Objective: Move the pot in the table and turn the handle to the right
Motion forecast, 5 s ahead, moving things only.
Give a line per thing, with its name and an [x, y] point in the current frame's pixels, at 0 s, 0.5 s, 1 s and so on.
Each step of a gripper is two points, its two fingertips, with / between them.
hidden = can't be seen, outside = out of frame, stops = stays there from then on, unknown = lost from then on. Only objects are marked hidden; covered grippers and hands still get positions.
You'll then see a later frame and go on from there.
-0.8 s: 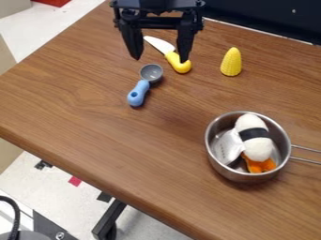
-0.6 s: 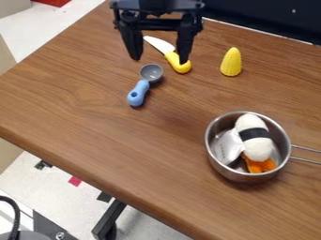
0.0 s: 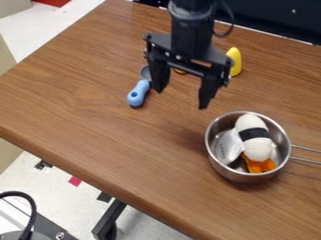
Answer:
steel pot with wire handle: [249, 147] [249, 147] [249, 147] [248, 147] [242, 150] [239, 130] [227, 108] [209, 105] [200, 102] [193, 99] [193, 99]
plush sushi toy: [251, 143] [251, 143] [251, 143] [250, 143] [243, 146] [241, 128] [233, 110] [216, 108] [206, 103] [198, 98] [198, 97]
black robot gripper: [159, 92]/[202, 109] [173, 121]/[220, 137] [179, 136]/[221, 151] [186, 145]/[220, 158] [196, 134]/[212, 142] [208, 107]/[215, 113] [213, 83]/[218, 89] [207, 80]/[210, 87] [200, 79]/[201, 87] [194, 74]/[194, 83] [189, 52]/[191, 64]

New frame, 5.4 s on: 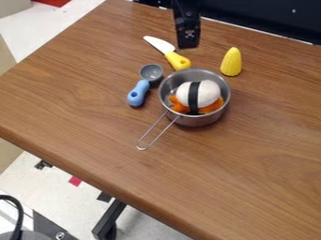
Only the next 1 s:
black robot gripper: [185, 34]/[188, 48] [154, 34]/[167, 54] [107, 36]/[130, 58]

